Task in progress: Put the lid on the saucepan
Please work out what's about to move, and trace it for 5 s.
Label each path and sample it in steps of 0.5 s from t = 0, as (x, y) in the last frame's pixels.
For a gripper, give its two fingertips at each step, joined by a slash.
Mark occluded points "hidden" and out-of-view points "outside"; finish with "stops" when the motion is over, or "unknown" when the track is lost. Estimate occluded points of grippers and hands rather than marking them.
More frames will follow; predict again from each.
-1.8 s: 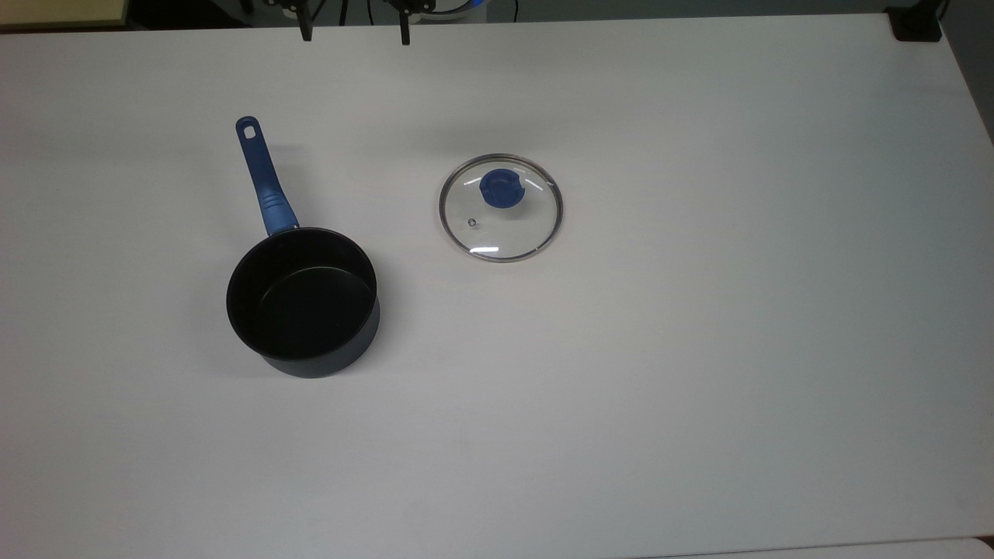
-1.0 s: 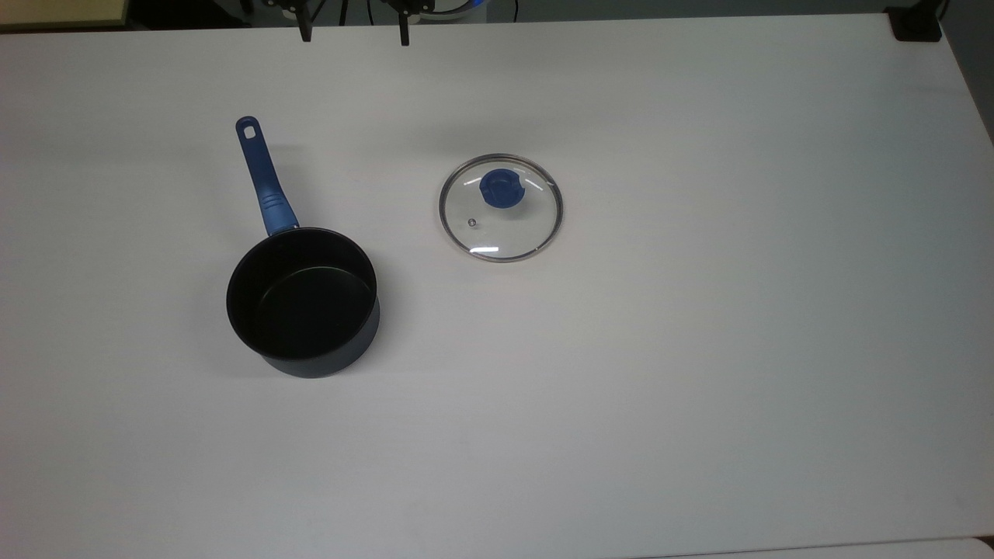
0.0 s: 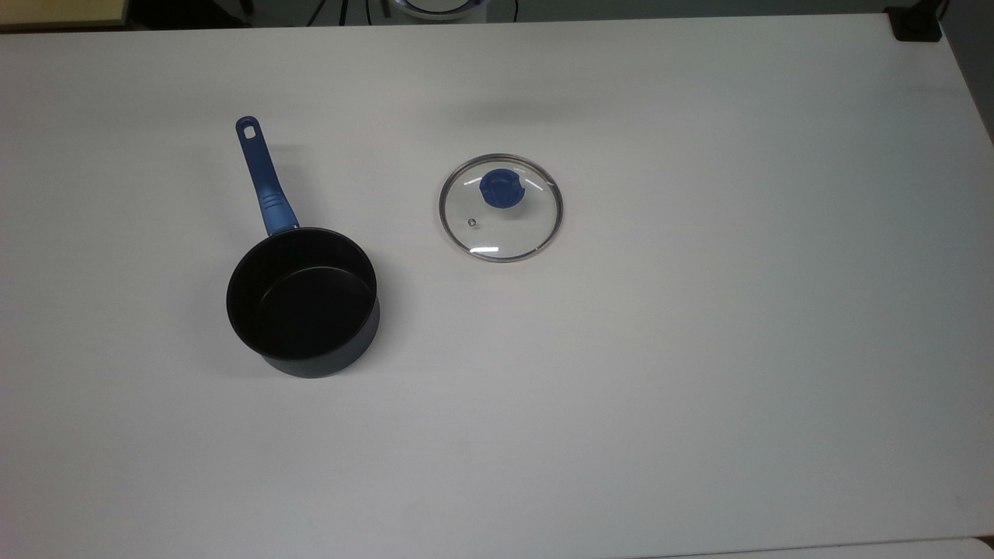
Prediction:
glass lid with blue knob: (500, 206) (500, 206) (500, 206) (500, 206) (500, 206) (500, 206) (500, 206) (500, 206) (500, 205) (500, 196) (491, 180)
gripper: (392, 13)/(474, 1) (438, 71)/(515, 53) (467, 128)/(537, 109) (488, 171)/(554, 154) (486, 187)/(550, 170) (483, 189)/(546, 173) (481, 200)/(541, 185) (484, 203)/(524, 192) (485, 203)/(523, 193) (486, 199)/(525, 189) (473, 165)/(516, 155)

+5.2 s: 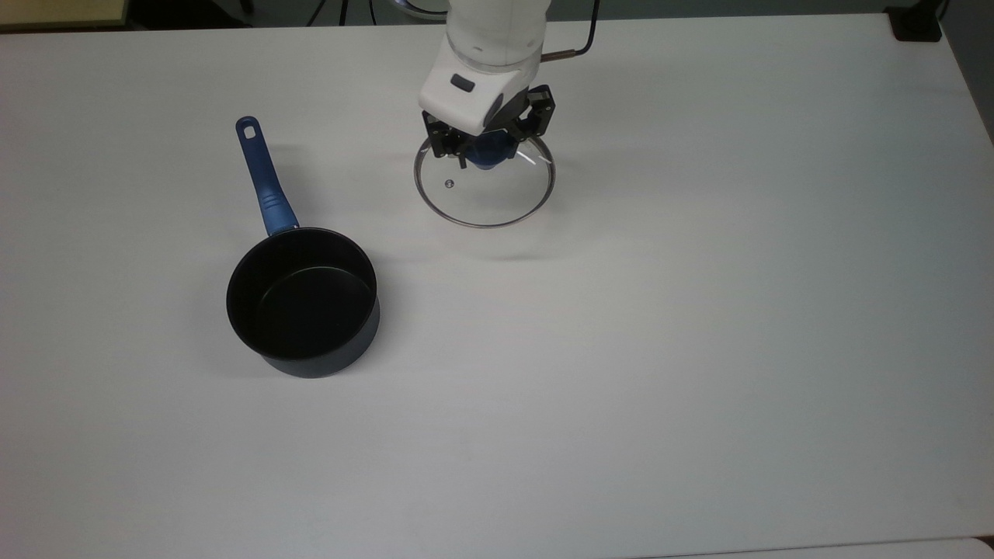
glass lid with blue knob: (485, 172) (439, 164) (404, 166) (367, 187) (324, 216) (289, 228) (295, 248) (299, 261) (303, 275) (311, 287) (317, 300)
gripper: (465, 163)/(508, 154) (426, 147)/(473, 139) (380, 153)/(430, 148) (353, 161)/(404, 158) (298, 196)/(349, 197) (262, 206)/(313, 209) (267, 226)/(316, 227) (270, 237)/(319, 239) (276, 258)/(324, 259) (288, 268)/(335, 269) (293, 284)/(341, 285)

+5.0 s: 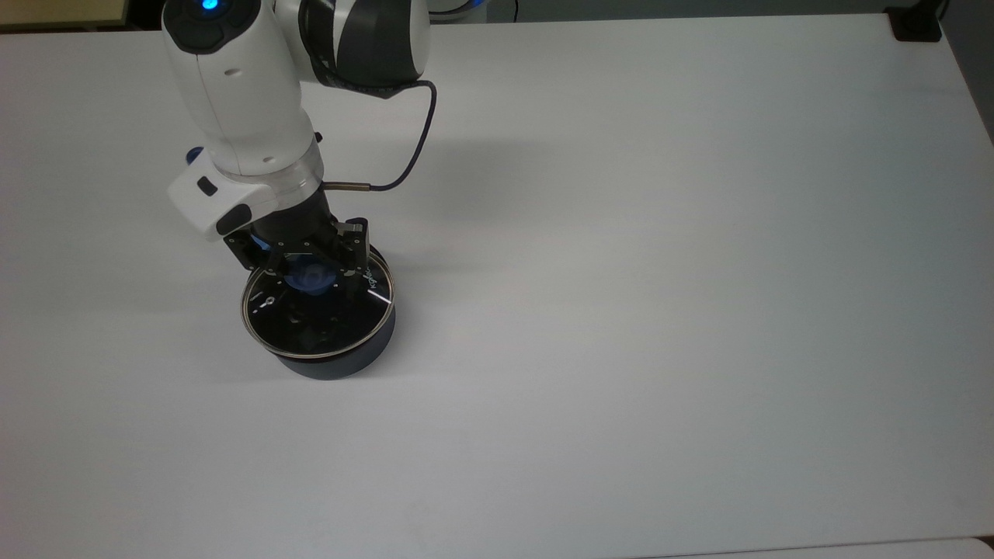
glass lid with blue knob: (317, 300) (320, 298) (328, 292) (332, 290) (333, 286) (336, 277) stops
gripper: (293, 284)/(340, 284) (294, 283)/(341, 282) (298, 280)/(346, 278) (307, 281)/(353, 279) (311, 274)/(356, 272) (311, 264)/(357, 262) (313, 261)/(358, 259) (313, 261)/(364, 261) (301, 257)/(372, 259) (265, 216)/(347, 220) (295, 81)/(384, 81)

